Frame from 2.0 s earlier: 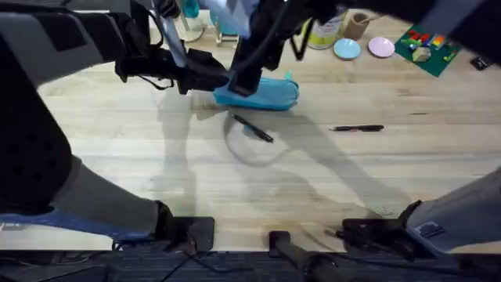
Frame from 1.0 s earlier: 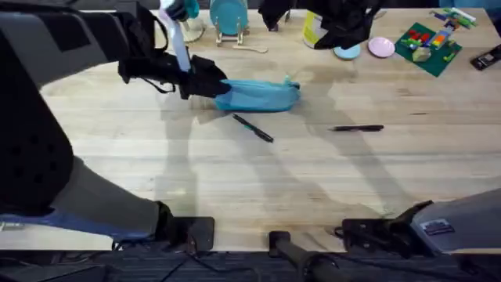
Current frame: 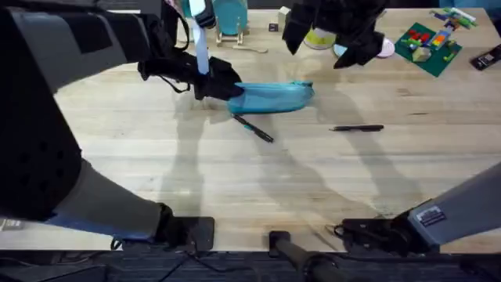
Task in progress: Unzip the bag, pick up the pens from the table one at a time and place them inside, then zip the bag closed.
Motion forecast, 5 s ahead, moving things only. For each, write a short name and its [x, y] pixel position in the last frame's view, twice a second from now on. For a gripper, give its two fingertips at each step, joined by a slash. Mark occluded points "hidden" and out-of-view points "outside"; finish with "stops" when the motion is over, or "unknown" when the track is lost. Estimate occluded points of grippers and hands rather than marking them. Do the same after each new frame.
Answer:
robot's right gripper: [297, 49]/[336, 62] [289, 63]/[326, 69] [283, 73]/[314, 75] [283, 80]/[307, 81] [298, 80]/[299, 80] [303, 79]/[303, 79] [314, 72]/[314, 72] [312, 72]/[312, 72] [287, 60]/[287, 60] [266, 66]/[266, 66] [233, 71]/[233, 71]

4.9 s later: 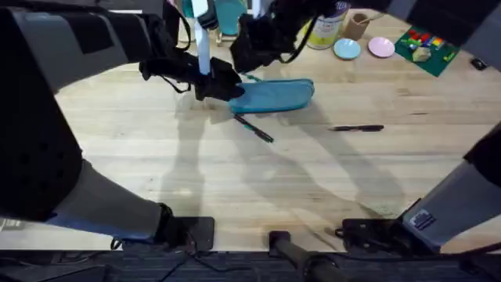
robot's left gripper: [245, 89]/[245, 89] [244, 89]/[244, 89] [244, 89]/[244, 89] [244, 89]/[244, 89] [240, 77]/[247, 104] [240, 81]/[247, 108] [228, 84]/[240, 105] [217, 63]/[234, 92] [212, 61]/[233, 95] [208, 62]/[228, 97] [208, 62]/[228, 97]
robot's right gripper: [240, 68]/[241, 68] [222, 73]/[222, 73] [223, 81]/[250, 80] [266, 38]/[308, 30] [280, 31]/[324, 14] [283, 30]/[326, 13] [285, 30]/[329, 10] [291, 31]/[333, 5] [297, 38]/outside [311, 56]/[313, 2] [301, 43]/[301, 42]

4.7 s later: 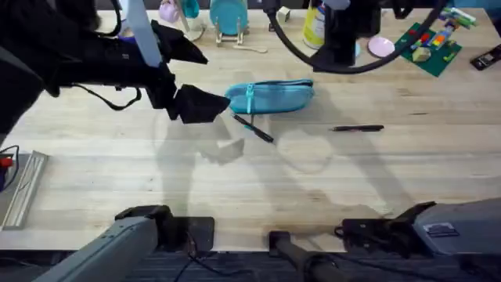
robot's right gripper: [310, 57]/[311, 8] [294, 49]/[294, 48] [282, 70]/[282, 70] [278, 82]/[278, 82] [274, 85]/[274, 85] [272, 78]/[272, 78] [274, 89]/[274, 76] [274, 98]/[274, 68] [282, 97]/[286, 66] [296, 57]/[321, 20] [337, 44]/[384, 43]

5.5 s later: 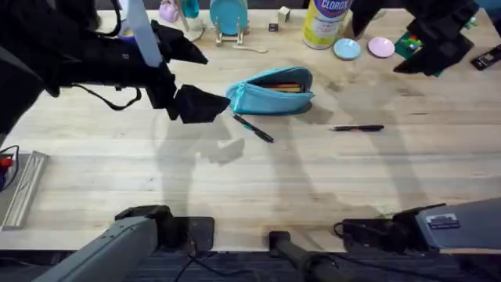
black pen with red accent: [357, 128] [357, 128] [357, 128] [357, 128] [356, 128] [358, 115] [360, 93] [338, 78] [317, 62] [295, 46] [290, 62]
robot's right gripper: [361, 33]/[397, 65] [372, 62]/[408, 92] [347, 88]/[373, 116] [339, 114]/[362, 141] [339, 124]/[352, 141] [345, 131]/[345, 131] [352, 97]/[352, 97] [343, 72]/[343, 72] [319, 60]/[319, 60] [308, 60]/[308, 60] [297, 72]/[297, 72]

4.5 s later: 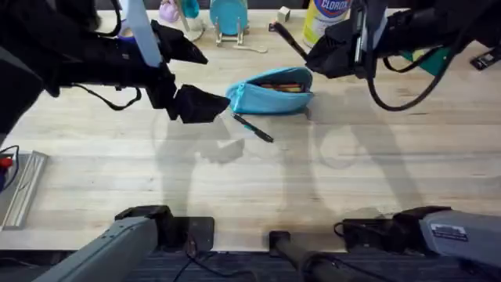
black pen with red accent: [295, 46] [290, 62] [285, 77] [280, 89] stops
robot's left gripper: [208, 62]/[228, 97] [208, 62]/[228, 97] [208, 62]/[228, 97] [208, 62]/[228, 97] [208, 62]/[228, 97] [208, 62]/[228, 97] [208, 62]/[228, 97] [209, 63]/[230, 95] [207, 85]/[243, 93] [210, 97]/[248, 82] [229, 106]/[266, 86]
robot's right gripper: [308, 60]/[308, 60] [297, 72]/[297, 72] [293, 90]/[293, 90] [292, 98]/[290, 85] [292, 106]/[286, 73] [290, 88]/[292, 47] [296, 92]/[309, 55] [304, 87]/[322, 45] [311, 84]/[333, 45] [312, 83]/[335, 44] [321, 79]/[348, 34]

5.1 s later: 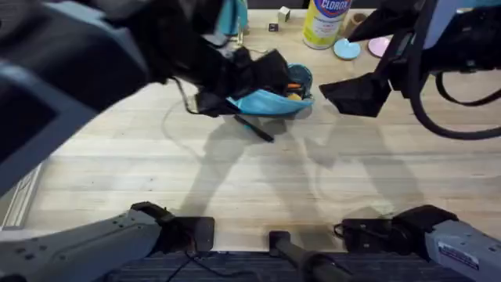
black pen with teal accent: [253, 128] [253, 128] [253, 128] [253, 128] [253, 128] [253, 129] [252, 129] [255, 122] [257, 115] [255, 109] [245, 110]
robot's left gripper: [239, 108]/[275, 90] [245, 124]/[281, 106] [240, 132]/[275, 119] [239, 136]/[271, 126] [241, 136]/[269, 127] [256, 130]/[258, 130] [254, 133]/[255, 133] [254, 126]/[254, 126] [256, 111]/[257, 111] [260, 110]/[260, 110] [240, 110]/[240, 110]

